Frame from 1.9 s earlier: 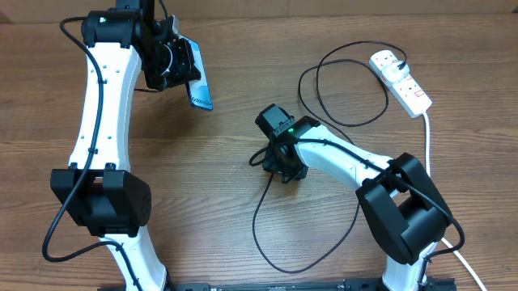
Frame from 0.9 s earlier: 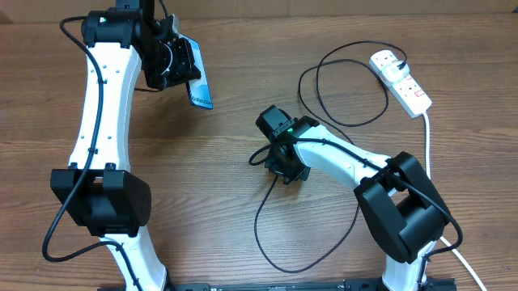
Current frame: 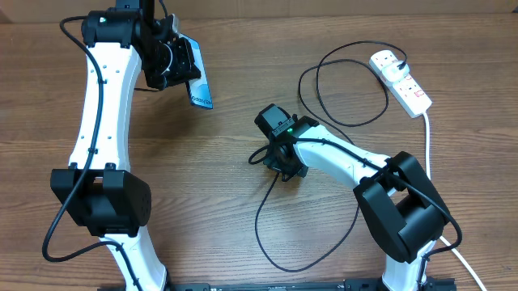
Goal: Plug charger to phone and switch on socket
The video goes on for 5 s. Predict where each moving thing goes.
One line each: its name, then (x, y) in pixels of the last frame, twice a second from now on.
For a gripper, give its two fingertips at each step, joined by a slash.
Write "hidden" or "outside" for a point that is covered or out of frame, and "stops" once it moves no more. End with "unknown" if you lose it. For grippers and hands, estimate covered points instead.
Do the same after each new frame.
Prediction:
blue-screen Galaxy phone: (194, 71) (195, 71) (195, 71) (199, 69) (217, 60) (236, 51) (244, 47) stops
black charging cable connector: hidden hidden hidden hidden hidden (257, 133) (254, 125) (248, 113) (243, 103) stops
robot's left gripper: (196, 76)/(197, 76) (197, 76)/(197, 76) (197, 76)/(197, 76) (197, 76)/(197, 76) (213, 73)/(214, 72) (242, 53)/(242, 53) (245, 48)/(245, 48) stops
robot's right gripper: (282, 165)/(286, 166) (283, 165)/(285, 166) (281, 167)/(285, 169) (283, 168)/(283, 168) (272, 166)/(272, 166) (265, 141)/(265, 141) (256, 137)/(256, 137) (246, 120)/(246, 120) (245, 115)/(245, 115) stops

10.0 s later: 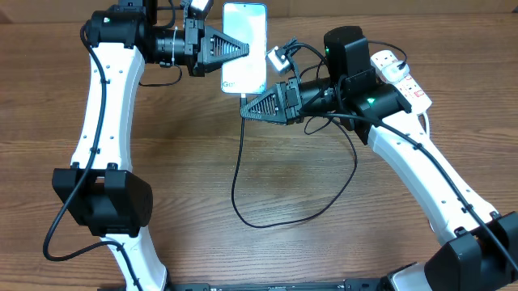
blue-screen Galaxy phone: (244, 48) (244, 48) (244, 48) (244, 49) (244, 50) (243, 52) (244, 52) (242, 50) (241, 49) (245, 58) (253, 75)
black charging cable connector: (244, 102) (244, 102) (244, 101) (244, 101) (244, 101) (246, 102) (248, 102) (247, 100) (247, 98) (250, 105) (254, 117)
robot's left gripper: (247, 51)/(247, 50) (247, 51)/(247, 50) (247, 51)/(247, 50) (247, 50)/(247, 50) (246, 54)/(246, 54) (247, 56)/(247, 56) (247, 57)/(247, 57) (249, 59)/(249, 59) (249, 53)/(249, 53) (241, 58)/(241, 58) (253, 87)/(253, 87)
robot's right gripper: (244, 114)/(244, 114) (244, 114)/(244, 114) (244, 113)/(244, 113) (244, 111)/(244, 111) (247, 111)/(247, 111) (249, 110)/(249, 110) (250, 109)/(250, 109) (249, 104)/(251, 106) (250, 104)/(261, 115) (263, 122)/(290, 135) (276, 125)/(309, 136)

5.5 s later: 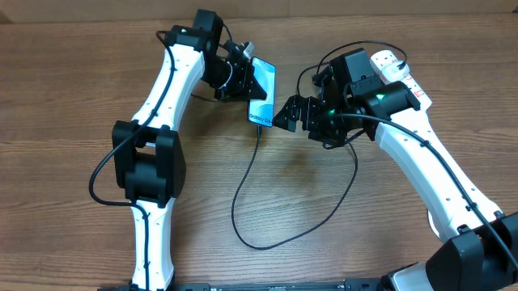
blue-screen Galaxy phone: (261, 91) (260, 94) (259, 98) (259, 105) (260, 106) (257, 107) (255, 107) stops
black charging cable connector: (259, 130) (258, 132) (257, 134) (258, 139) (259, 140) (256, 140) stops
robot's left gripper: (263, 96)/(263, 96) (262, 98)/(263, 98) (261, 101)/(261, 101) (261, 111)/(262, 111) (262, 110)/(262, 110) (258, 109)/(258, 109) (252, 110)/(256, 109) (241, 113)/(252, 110) (230, 116)/(241, 114) (178, 53)/(219, 46) (163, 66)/(208, 59)
robot's right gripper: (277, 123)/(309, 134) (277, 123)/(309, 134) (277, 123)/(310, 134) (277, 123)/(310, 134) (277, 123)/(309, 134) (277, 123)/(309, 134) (277, 123)/(309, 134) (277, 124)/(310, 135) (280, 127)/(314, 138) (359, 86)/(399, 101) (440, 31)/(479, 53)

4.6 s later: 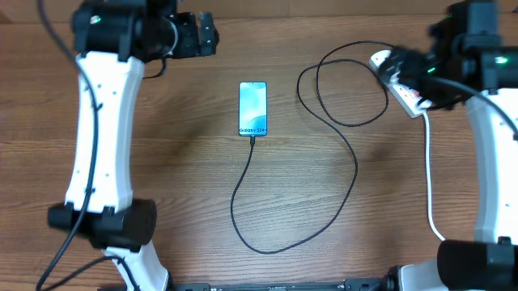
robot's left gripper: (167, 46)/(211, 39) (163, 66)/(208, 59) stops
robot's right gripper: (387, 69)/(427, 87) (436, 35)/(475, 55) (425, 73)/(460, 88) (415, 75)/(449, 88) (412, 74)/(446, 87) (412, 73)/(446, 87) (410, 76)/(443, 88) (409, 77)/(441, 90) (407, 78)/(440, 91) (405, 83)/(437, 99) (439, 69)/(480, 95)

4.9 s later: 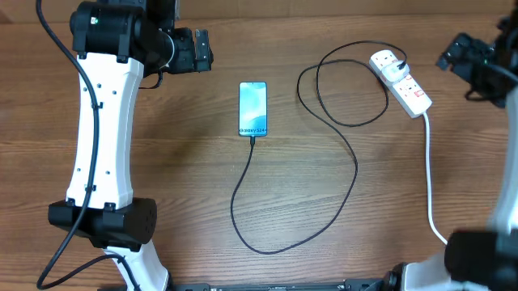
robot's right gripper: (443, 61)/(483, 86) (388, 128)/(437, 143) (388, 164)/(437, 181) (386, 163)/(435, 180) (391, 172)/(439, 187) (377, 181)/(421, 182) (368, 176)/(411, 171) (360, 166)/(404, 156) (357, 165)/(402, 152) (359, 168)/(402, 158) (360, 167)/(403, 159)

